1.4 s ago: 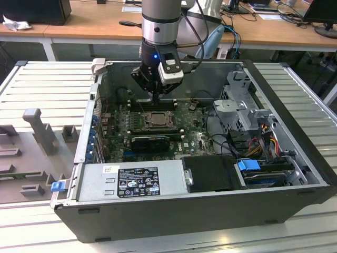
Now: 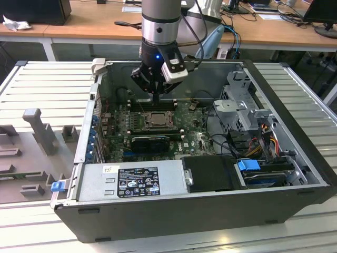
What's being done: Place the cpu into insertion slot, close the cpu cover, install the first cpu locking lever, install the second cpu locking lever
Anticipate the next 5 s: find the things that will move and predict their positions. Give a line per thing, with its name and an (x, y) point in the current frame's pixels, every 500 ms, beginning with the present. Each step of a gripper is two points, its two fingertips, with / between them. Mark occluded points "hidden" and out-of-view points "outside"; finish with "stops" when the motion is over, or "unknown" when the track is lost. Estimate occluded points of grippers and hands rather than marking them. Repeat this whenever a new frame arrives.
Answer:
metal cpu locking lever: (140, 104) (140, 104) (140, 104) (140, 104) (140, 104) (140, 104) (140, 104) (140, 104) (143, 105) (146, 105) (150, 106)
gripper: (156, 104)/(155, 104) (154, 104)/(154, 104) (152, 103)/(152, 103) (152, 103)/(152, 103) (150, 104)/(150, 104) (149, 104)/(148, 104) (144, 104)/(144, 104) (135, 105)/(135, 105) (133, 103)/(133, 103) (132, 101)/(132, 101) (137, 101)/(137, 101)

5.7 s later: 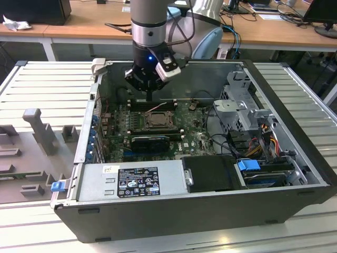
gripper: (150, 101)/(149, 101) (151, 99)/(151, 99) (158, 103)/(158, 103) (159, 105)/(159, 105) (160, 106)/(160, 106) (162, 108)/(162, 108) (162, 109)/(162, 109) stops

